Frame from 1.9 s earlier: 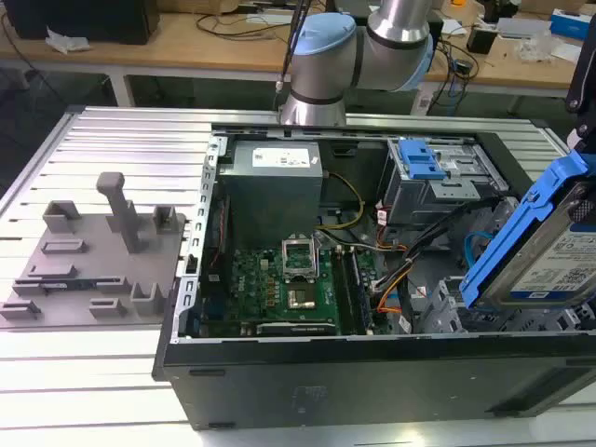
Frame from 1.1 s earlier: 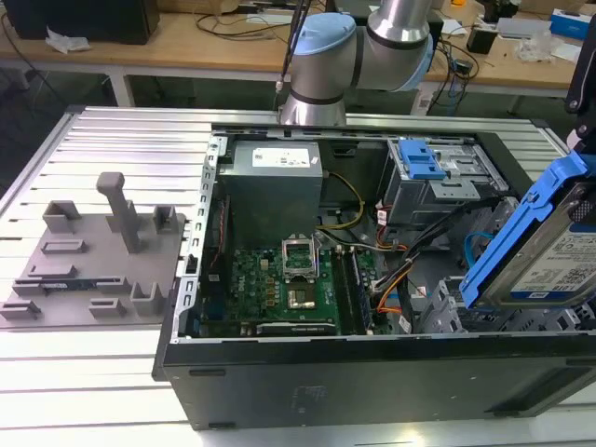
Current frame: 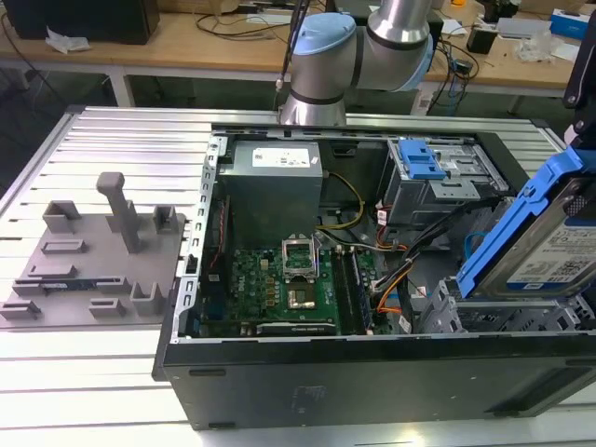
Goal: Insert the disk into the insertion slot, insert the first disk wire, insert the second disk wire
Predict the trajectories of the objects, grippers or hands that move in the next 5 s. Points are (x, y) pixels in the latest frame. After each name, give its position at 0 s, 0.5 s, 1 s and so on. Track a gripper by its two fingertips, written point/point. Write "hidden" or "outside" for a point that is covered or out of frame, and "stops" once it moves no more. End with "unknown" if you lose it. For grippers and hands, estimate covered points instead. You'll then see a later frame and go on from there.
hard disk in blue caddy: (561, 229) (563, 231) (564, 232) (564, 232) (561, 227) (557, 223) (553, 218) (550, 215) (548, 213) stops
gripper: (562, 183)/(583, 211) (564, 184)/(584, 212) (564, 184)/(585, 213) (564, 185)/(585, 213) (562, 182)/(582, 210) (556, 177)/(576, 203) (552, 172)/(571, 198) (548, 169)/(566, 193) (546, 167)/(565, 190) stops

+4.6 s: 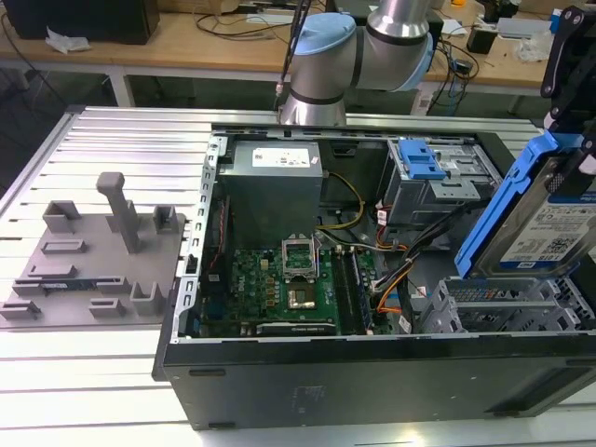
hard disk in blue caddy: (546, 211) (545, 213) (544, 215) (543, 216) (541, 218) (541, 221) (539, 225) (536, 230) (533, 235) (530, 242) (526, 249)
gripper: (543, 165)/(562, 188) (542, 166)/(560, 189) (542, 167)/(560, 190) (541, 169)/(559, 192) (539, 172)/(557, 195) (538, 175)/(556, 198) (537, 180)/(554, 203) (534, 185)/(550, 208) (531, 189)/(548, 212) (527, 196)/(543, 220) (522, 204)/(537, 227)

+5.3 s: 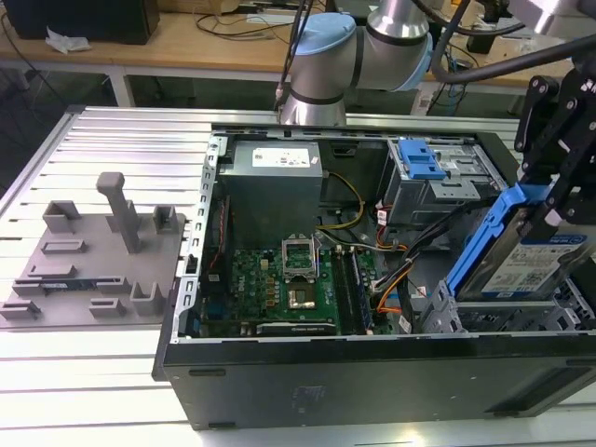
hard disk in blue caddy: (523, 253) (517, 263) (512, 272) (504, 283) (485, 313) (477, 325) stops
gripper: (519, 209)/(534, 232) (514, 219)/(528, 242) (508, 229)/(522, 252) (504, 237)/(517, 260) (501, 231)/(520, 266) (501, 231)/(520, 266) (501, 231)/(520, 266) (501, 231)/(520, 266) (501, 231)/(520, 265) (494, 221)/(514, 252) (497, 223)/(521, 248)

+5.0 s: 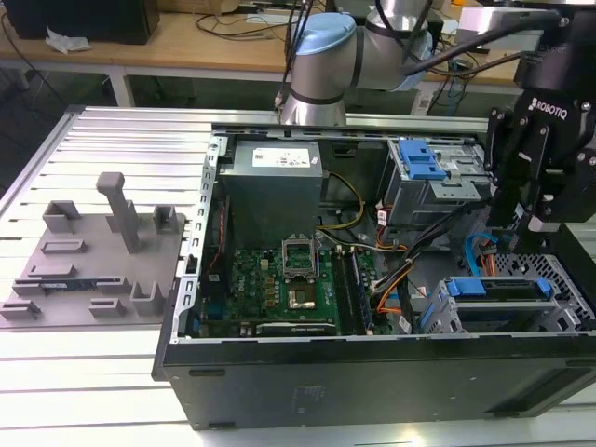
gripper: (497, 223)/(521, 248) (505, 228)/(532, 249) (511, 231)/(541, 249) (510, 231)/(540, 246) (503, 224)/(532, 238) (492, 213)/(518, 224) (498, 213)/(524, 224) (528, 214)/(556, 225) (530, 214)/(557, 225) (523, 211)/(547, 222) (507, 197)/(528, 206)

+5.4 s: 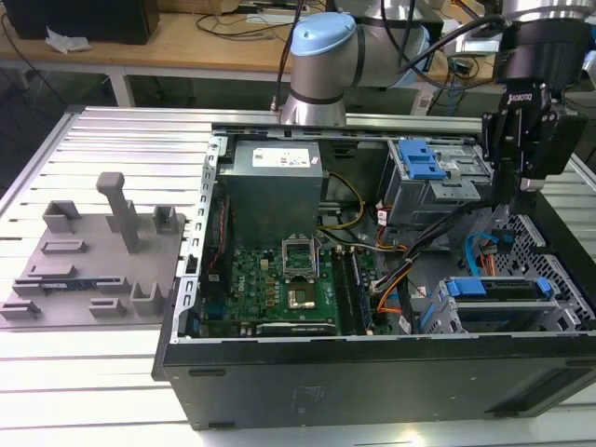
gripper: (502, 202)/(522, 211) (501, 207)/(521, 217) (501, 210)/(520, 219) (500, 211)/(519, 220) (502, 216)/(514, 222) (501, 222)/(512, 228) (500, 224)/(511, 231) stops

